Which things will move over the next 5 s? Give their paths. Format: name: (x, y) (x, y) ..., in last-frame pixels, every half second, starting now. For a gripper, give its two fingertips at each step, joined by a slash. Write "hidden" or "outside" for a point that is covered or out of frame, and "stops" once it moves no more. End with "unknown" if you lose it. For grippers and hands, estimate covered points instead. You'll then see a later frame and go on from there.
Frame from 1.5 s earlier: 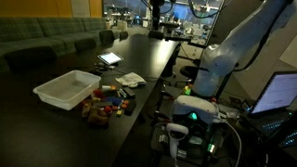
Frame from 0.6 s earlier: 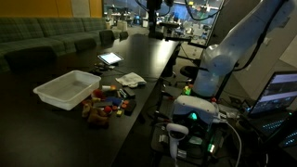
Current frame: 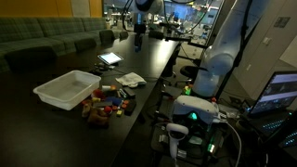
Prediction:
white cloth: (131, 80) (131, 80) (131, 80) (131, 80) (131, 80) (131, 80) (134, 81) (139, 83) (144, 86) (144, 92) (140, 96)
gripper: (139, 50)/(137, 52) (135, 62)/(132, 66) (135, 68)/(132, 72) (133, 73)/(129, 76) (133, 76)/(128, 79) (133, 78)/(128, 81) (134, 81)/(131, 83) (137, 83)/(137, 84) (145, 87)/(144, 87) (143, 93)/(142, 93) (137, 97)/(136, 98)

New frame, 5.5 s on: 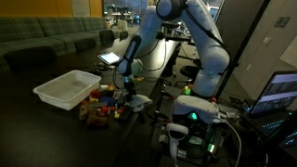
white cloth: (137, 103) (129, 109) (120, 118) (112, 124) (106, 116) (107, 93) (121, 80) (125, 83) (126, 88) (125, 94) (120, 100)
brown plush animal: (93, 117) (88, 121) (84, 124) (83, 124) (83, 124) (83, 124) (84, 124) (84, 124) (84, 124) (83, 125) (81, 126)
small red ball: (104, 109) (96, 113) (92, 114) (90, 114) hidden (91, 115) (91, 115) (91, 115) (91, 115) (90, 115) (89, 115)
yellow block: (117, 116) (113, 118) hidden hidden hidden (109, 123) (109, 123) (109, 123) (109, 123) (109, 125) (109, 128)
orange disc: (120, 111) (113, 115) hidden hidden hidden (109, 117) (109, 117) (109, 117) (109, 117) (109, 117) hidden
flat blue object: (108, 100) (101, 102) (98, 103) hidden hidden (98, 103) (98, 103) (98, 103) (98, 103) (97, 104) (94, 105)
red cup: (95, 94) (92, 94) (91, 95) stops
dark translucent case: (126, 113) (119, 121) (113, 134) (108, 143) stops
dark grey eraser: (121, 99) (113, 104) hidden (111, 109) hidden (111, 109) (111, 109) (111, 109) (111, 109) (112, 111) (115, 116)
white marker: (118, 96) (113, 97) hidden hidden (115, 100) hidden (114, 100) (114, 100) (114, 100) (113, 104) (112, 112)
gripper: (133, 103)/(133, 103) (125, 108)/(124, 109) (115, 118)/(114, 118) (107, 125)/(106, 126) (101, 115)/(100, 116) (104, 90)/(103, 91) (120, 78)/(119, 78) (124, 79)/(124, 80) (124, 87)/(124, 88) (121, 94)/(120, 95) (114, 103)/(113, 104)

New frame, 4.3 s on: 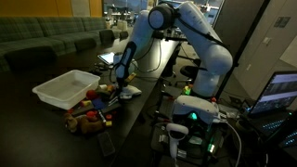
white cloth: (127, 92) (121, 98) (116, 104) (114, 105) (118, 96) (126, 95) (135, 97) (136, 104) (134, 114) (131, 120) (126, 124)
brown plush animal: (84, 124) (82, 126) (80, 127) stops
yellow block: (109, 123) (109, 127) (109, 130) (110, 133) (110, 133) (110, 133) (110, 133) (110, 133) (110, 133) (110, 133) hidden
flat blue object: (98, 103) (95, 105) (92, 106) stops
dark grey eraser: (111, 109) (114, 115) (116, 120) (118, 124) (118, 124) (118, 124) (118, 124) (118, 124) (119, 124) (117, 126) (113, 131)
white marker: (114, 101) (113, 110) (112, 118) (111, 124) (111, 124) (111, 124) (111, 124) (111, 124) (111, 124) (110, 124) hidden
gripper: (123, 92)/(122, 93) (116, 99)/(115, 100) (110, 109)/(109, 110) (106, 109)/(105, 110) (113, 95)/(113, 96) (125, 90)/(124, 91) (135, 93)/(134, 94) (136, 102)/(136, 104) (131, 113)/(131, 114) (131, 119)/(131, 120) (123, 122)/(123, 124)

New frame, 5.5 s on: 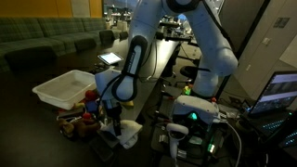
white cloth: (123, 132) (112, 144) (95, 138) (96, 119) (114, 102) (126, 102) (129, 109) (125, 116) (120, 123) (112, 127) (103, 134)
brown plush animal: (78, 128) (77, 128) (77, 128) (78, 128) (78, 128) (78, 128) (78, 128) (78, 128) (78, 128) (74, 129) (70, 129)
yellow block: hidden hidden hidden (96, 135) (96, 135) (96, 135) (96, 135) (96, 135) (96, 135) (93, 136) (88, 138)
orange disc: hidden (117, 128) (117, 128) (117, 128) (117, 128) (117, 128) (116, 129) (113, 132) (110, 134) (102, 136) hidden
dark translucent case: (101, 149) (93, 161) (84, 163) (81, 164) stops
dark grey eraser: (108, 138) (94, 152) (81, 154) (77, 156) (77, 156) (77, 156) (77, 156) (77, 156) (77, 156) (77, 156) (73, 156)
white marker: hidden hidden hidden (90, 143) (90, 143) (90, 143) (90, 143) (90, 143) (90, 143) (90, 143) (83, 145)
gripper: (120, 131)/(120, 133) (106, 144)/(106, 146) (89, 140)/(88, 142) (94, 119)/(93, 119) (115, 97)/(115, 97) (129, 100)/(128, 101) (131, 107)/(131, 108) (128, 116)/(128, 117) (119, 124)/(119, 125) (107, 126)/(106, 127) (98, 131)/(97, 132)

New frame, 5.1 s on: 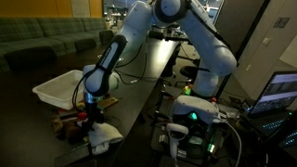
white cloth: (101, 136) (107, 122) (112, 108) (120, 96) (125, 86) (122, 82) (118, 81) (114, 83) (114, 86) (116, 89) (118, 93)
white cup: hidden hidden hidden hidden (104, 86) (104, 86) (104, 86) (104, 86) (104, 88) (105, 91) (105, 94)
orange tub with yellow lid: hidden hidden hidden hidden (106, 91) (106, 91) (106, 91) (106, 91) (107, 93) (107, 97) (108, 100)
gripper: (95, 133)/(93, 135) (91, 133)/(90, 134) (114, 104)/(113, 105) (126, 89)/(126, 90) (126, 84)/(125, 85) (121, 80)/(121, 81) (116, 80)/(116, 80) (110, 83)/(110, 83) (109, 85)/(108, 86) (110, 88)/(110, 88) (114, 94)/(114, 95)

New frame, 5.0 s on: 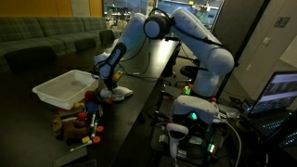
white cloth: (118, 93) (116, 99) (113, 106) (107, 114) (98, 124) (88, 132) (86, 126) (102, 107) (118, 95) (119, 93) (114, 92)
brown plush animal: (70, 129) (70, 129) (68, 131) (63, 135) (55, 139) (50, 141) stops
white cup: (105, 94) (96, 106) (90, 117) (89, 124) (81, 140) (74, 153) (72, 155) stops
orange tub with yellow lid: (108, 100) (104, 106) (101, 113) (97, 120) (89, 132) (81, 141) (79, 143) (80, 139) stops
small red ball: (82, 116) (81, 117) (80, 118) (76, 122) (66, 126) hidden (60, 129) stops
yellow block: (86, 140) (86, 140) (85, 141) (84, 143) (75, 151) hidden hidden hidden hidden hidden hidden
orange disc: (99, 129) (99, 129) (100, 130) (100, 131) (98, 140) (97, 146) stops
orange disc: (96, 140) (96, 140) (97, 141) (101, 144) (103, 147) stops
flat blue object: (91, 107) hidden hidden hidden hidden hidden hidden (76, 122) stops
red cup: (90, 96) (88, 97) (87, 97) hidden hidden (84, 100) stops
white marker: (81, 146) (81, 146) (81, 147) (82, 148) (78, 155) (75, 160) stops
gripper: (114, 94)/(114, 95) (114, 103)/(114, 103) (107, 104)/(107, 105) (99, 113)/(98, 114) (89, 128)/(88, 129) (74, 137)/(73, 139) (76, 131)/(75, 132) (100, 104)/(99, 105) (120, 92)/(120, 92) (119, 91)/(118, 91) (111, 91)/(110, 92)

